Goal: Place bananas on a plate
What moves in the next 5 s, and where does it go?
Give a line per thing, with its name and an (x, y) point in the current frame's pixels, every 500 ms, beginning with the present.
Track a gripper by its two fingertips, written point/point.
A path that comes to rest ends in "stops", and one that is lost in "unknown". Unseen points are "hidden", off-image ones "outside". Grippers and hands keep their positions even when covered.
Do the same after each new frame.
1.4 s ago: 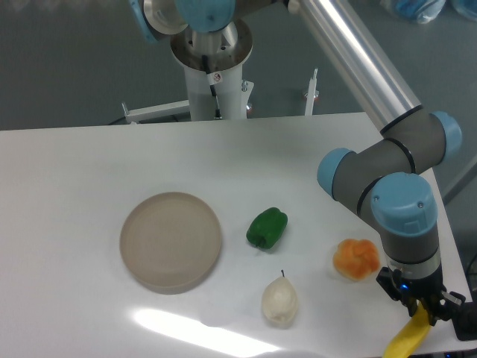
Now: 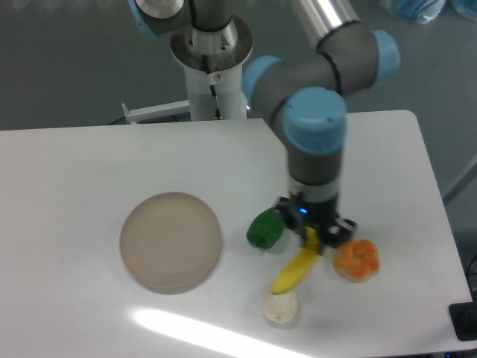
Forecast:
yellow banana: (309, 249) (237, 232) (190, 229) (181, 237) stops
gripper: (319, 247)/(306, 242) (241, 223)/(228, 220) (193, 229)/(181, 227) (191, 236)/(180, 233) (187, 236)/(176, 233) (189, 240)/(178, 237) (193, 242)/(175, 237) (202, 244)/(165, 234) (248, 236)/(205, 228) (345, 228)/(302, 212) (369, 236)/(325, 218)

